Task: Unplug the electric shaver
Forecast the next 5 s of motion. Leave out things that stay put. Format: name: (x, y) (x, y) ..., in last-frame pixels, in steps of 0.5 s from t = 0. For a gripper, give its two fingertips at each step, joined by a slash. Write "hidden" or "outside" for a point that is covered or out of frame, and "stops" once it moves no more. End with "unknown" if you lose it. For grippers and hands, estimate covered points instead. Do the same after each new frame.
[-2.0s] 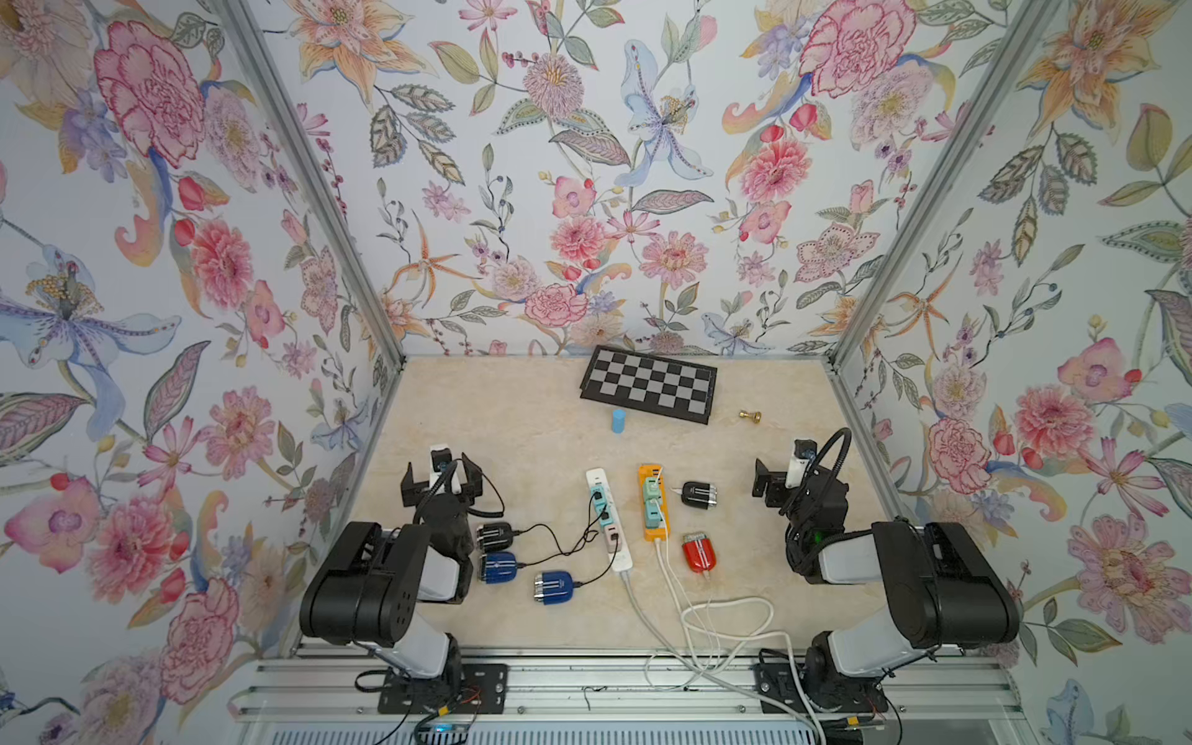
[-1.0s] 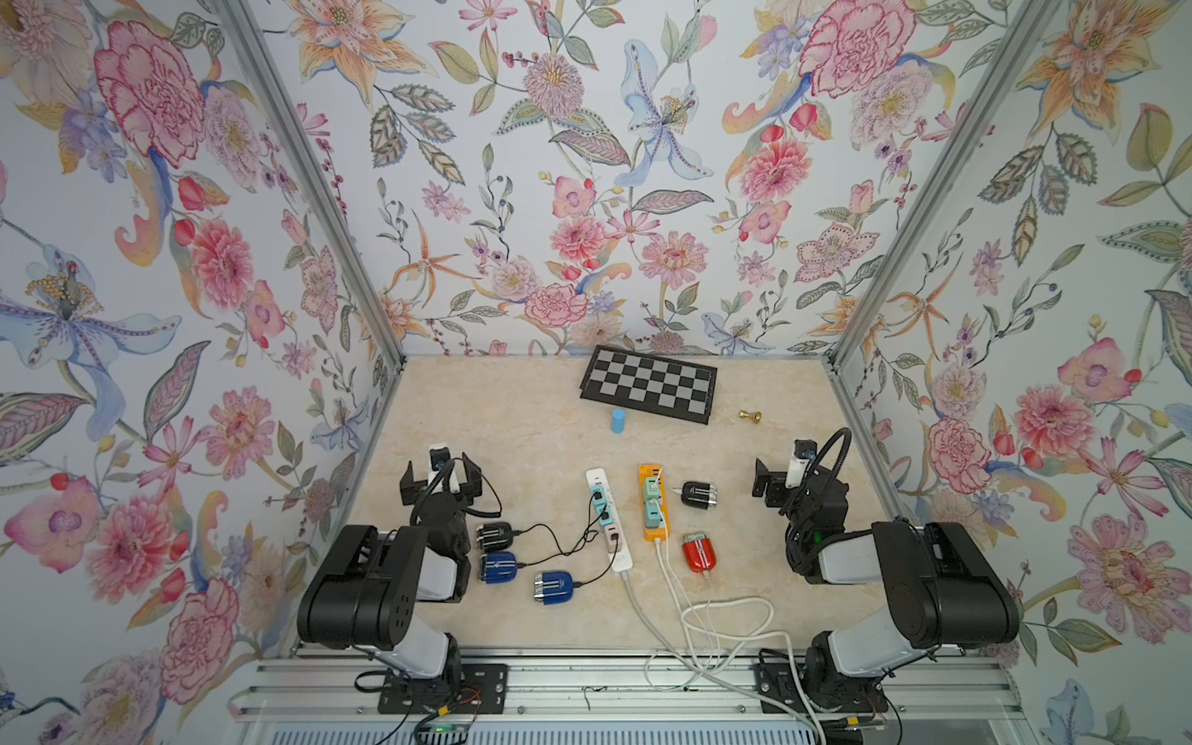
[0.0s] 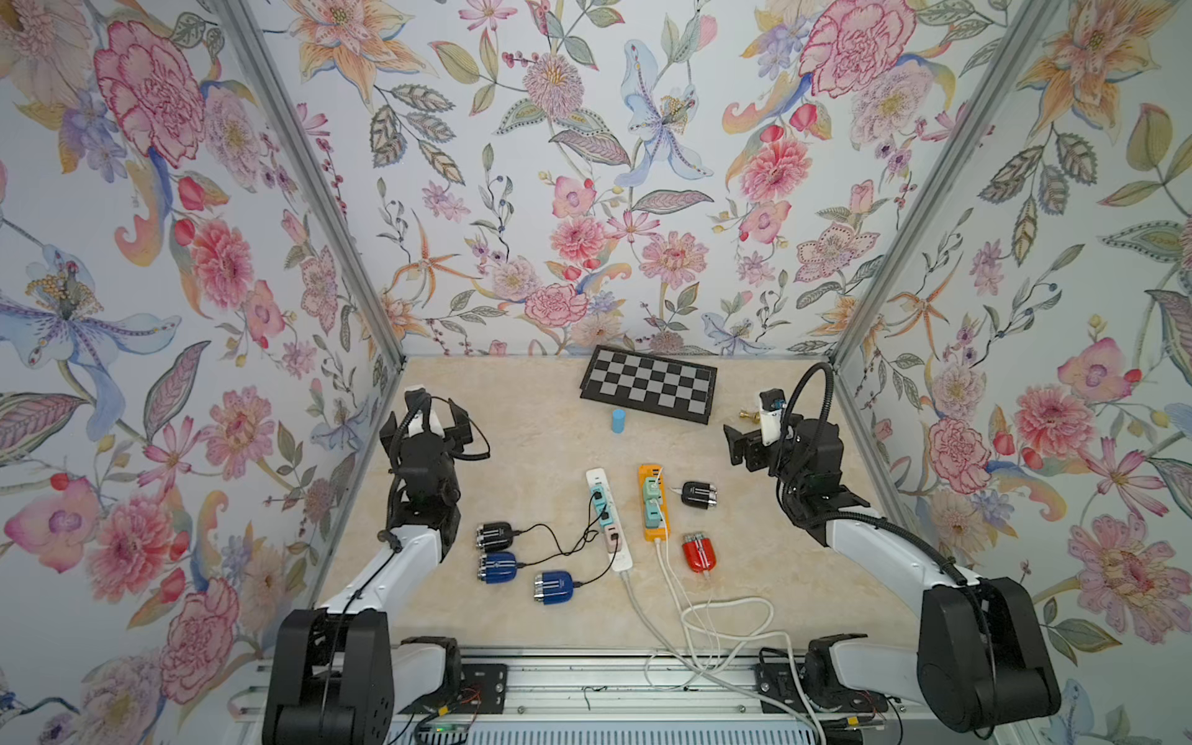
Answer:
robot's left gripper: (396, 412)/(449, 401) (406, 451)/(453, 429) (399, 479)/(439, 447) (401, 481)/(440, 450) (405, 482)/(443, 450) (418, 494)/(451, 460) (432, 498)/(456, 463) (456, 492)/(472, 457) (488, 514)/(495, 479) (499, 525)/(498, 490) (514, 527)/(508, 492)
robot's right gripper: (723, 427)/(766, 413) (602, 475)/(619, 434) (529, 550)/(531, 512) (527, 548)/(529, 518) (536, 537)/(537, 514) (534, 527)/(534, 524) (531, 531)/(531, 530) (523, 530)/(523, 529) stops

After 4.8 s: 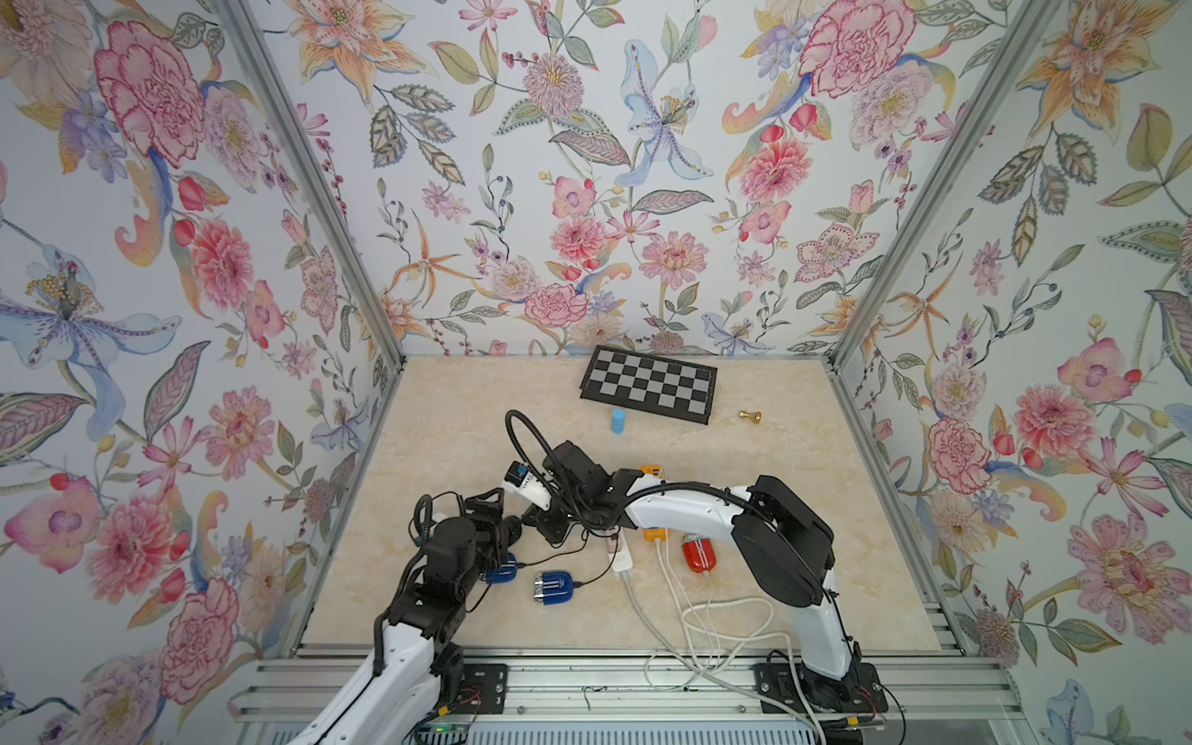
robot's left gripper: (507, 527)/(503, 492) (516, 536)/(511, 500) (514, 547)/(509, 511) (513, 540)/(507, 509) (520, 533)/(514, 504) (531, 527)/(526, 503) (517, 534)/(511, 507) (518, 529)/(513, 507) (522, 520)/(519, 505) (528, 524)/(524, 501) (534, 526)/(531, 506)

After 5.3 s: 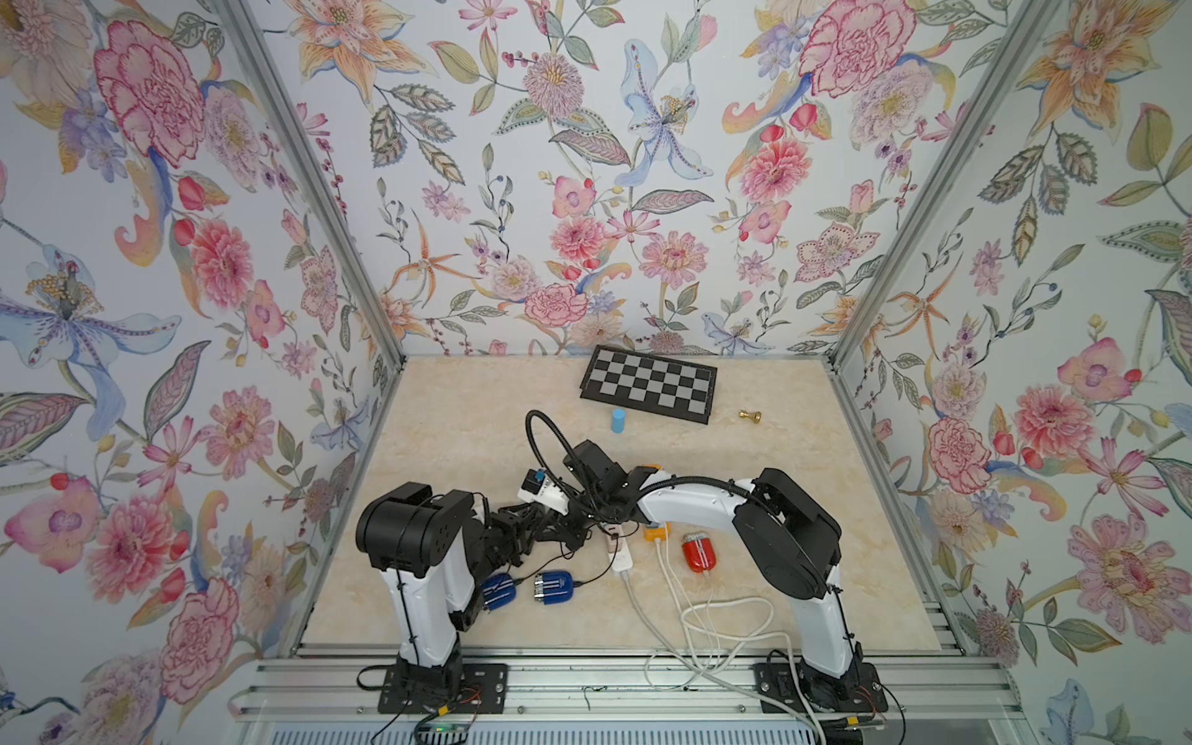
black electric shaver: (521, 520) (521, 521) (516, 521) (507, 518) (501, 502) (499, 486) (497, 478) stops
black charging cable: (570, 533) (570, 535) (568, 535) (565, 533) (562, 526) (561, 517) stops
robot's left gripper: (538, 524)/(536, 507) (538, 523)/(536, 510) (524, 518)/(524, 505) (513, 519)/(516, 506) (503, 501)/(506, 488) (500, 481)/(503, 469) stops
robot's right gripper: (535, 539)/(535, 538) (536, 542)/(536, 542) (536, 541)/(536, 541) (535, 537)/(535, 536) (529, 529)/(529, 528) (533, 508)/(534, 507) (530, 512)/(531, 510) (517, 505)/(527, 488) (514, 494)/(517, 489) stops

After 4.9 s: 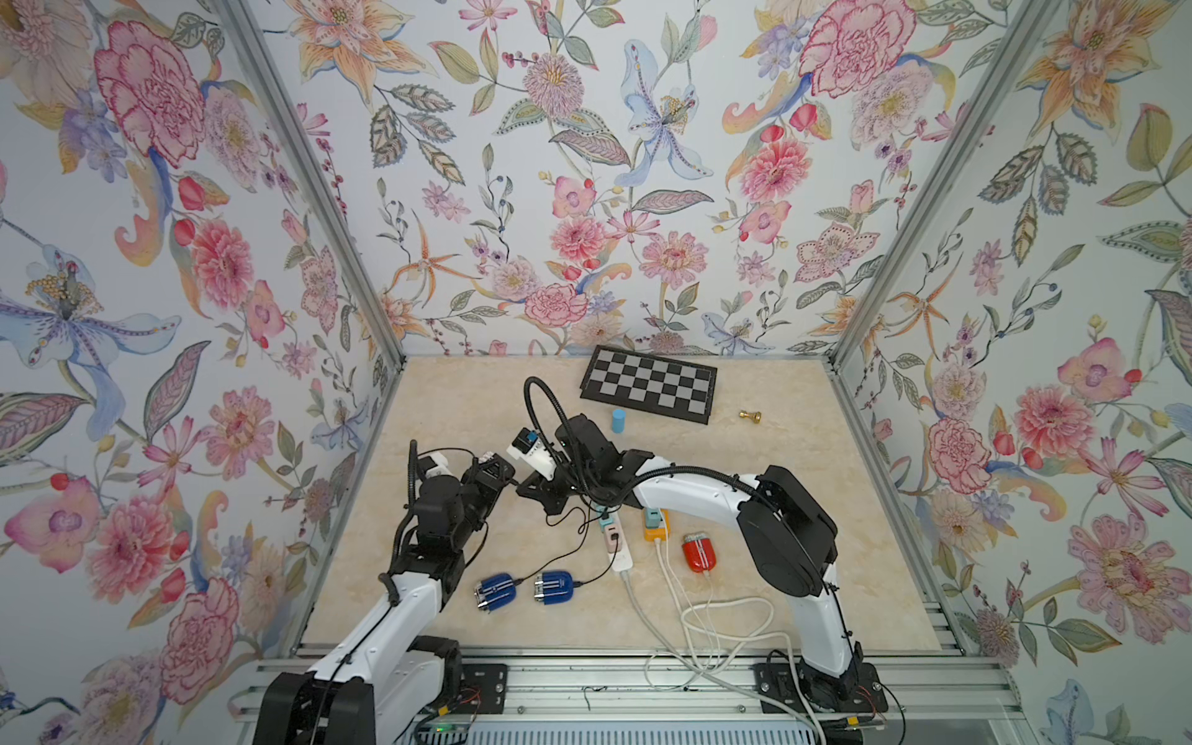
robot's right gripper: (518, 493)/(518, 493) (524, 493)/(525, 492) (518, 498)/(519, 497) (520, 502)/(520, 501) (521, 500)/(522, 499) (538, 499)/(538, 498) (526, 499)/(527, 498) (528, 513)/(537, 500) (529, 510)/(546, 487) (528, 497)/(548, 475) (546, 466)/(569, 448)

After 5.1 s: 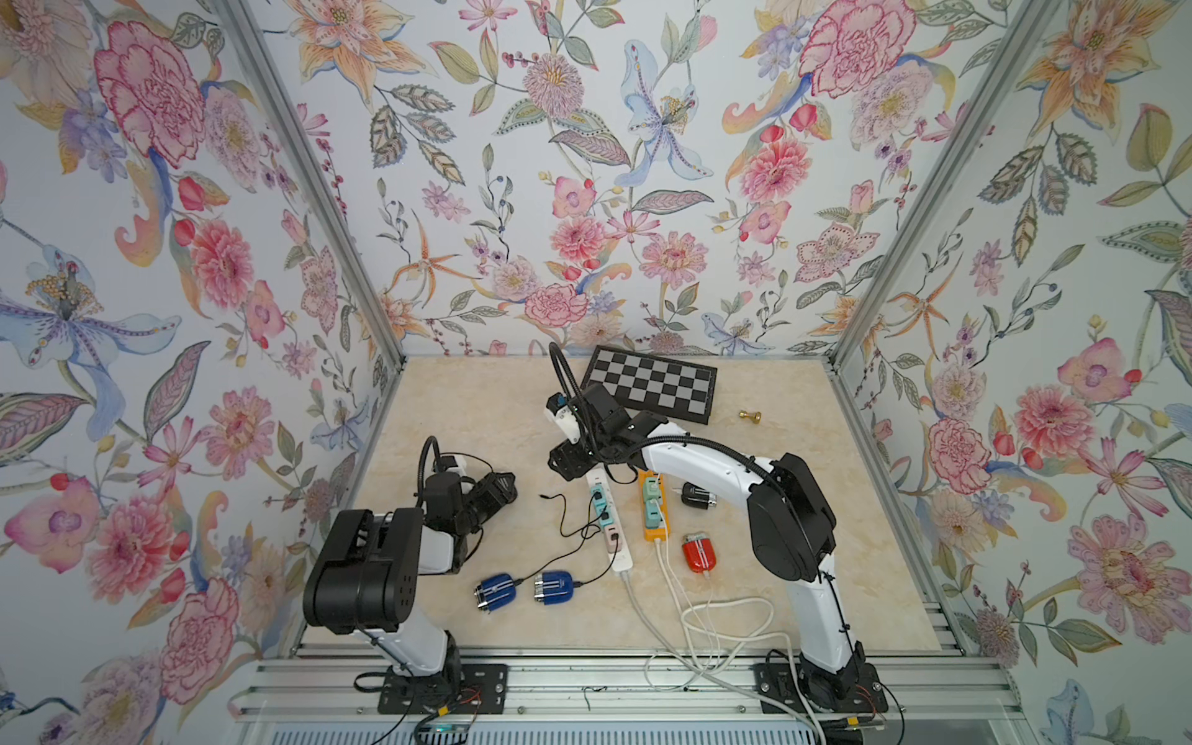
black electric shaver: (497, 490) (512, 492) (528, 496) (547, 498) (556, 499) (545, 503) (528, 502) (516, 492) (517, 486) (520, 484) (524, 476)
robot's left gripper: (496, 491)/(513, 476) (475, 497)/(507, 478) (501, 488)/(537, 476) (540, 505)/(574, 497) (558, 499)/(583, 494) (561, 496)/(562, 496) (539, 488)/(540, 488) (526, 481)/(527, 480) (533, 478)/(533, 478) (534, 477)/(537, 476) (527, 466)/(545, 461)
robot's right gripper: (550, 465)/(573, 447) (564, 465)/(588, 449) (579, 458)/(605, 443) (610, 467)/(638, 452) (622, 476)/(650, 462) (617, 487)/(644, 473) (619, 500)/(646, 484) (605, 519)/(630, 500) (597, 521)/(621, 506) (598, 518)/(613, 510) (599, 518)/(612, 511)

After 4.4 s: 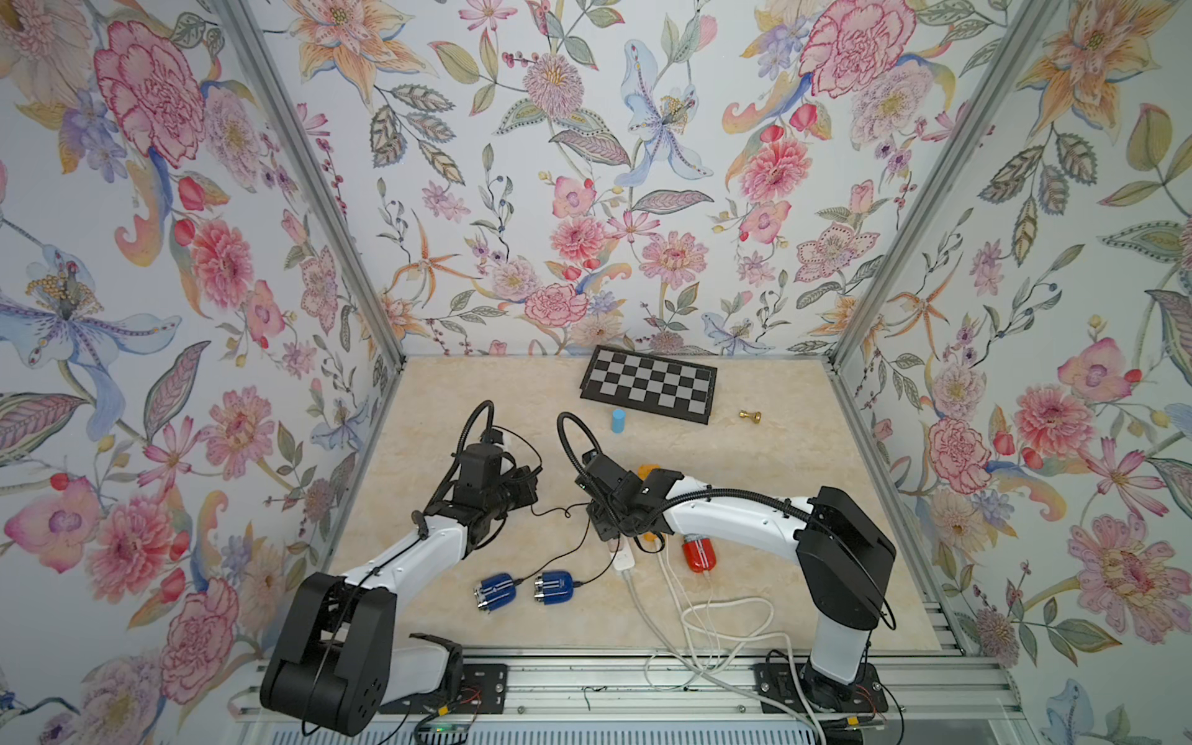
black electric shaver: (520, 486) (523, 478) (527, 470) (531, 462) (537, 458) (543, 453) (549, 449) (547, 462) (544, 470) stops
robot's left gripper: (534, 479)/(536, 478) (528, 473)/(542, 469) (527, 461)/(550, 456) (528, 460)/(551, 454) (529, 463)/(552, 456) (548, 453)/(576, 443) (556, 454)/(582, 438) (563, 462)/(579, 448) (562, 471)/(578, 456) stops

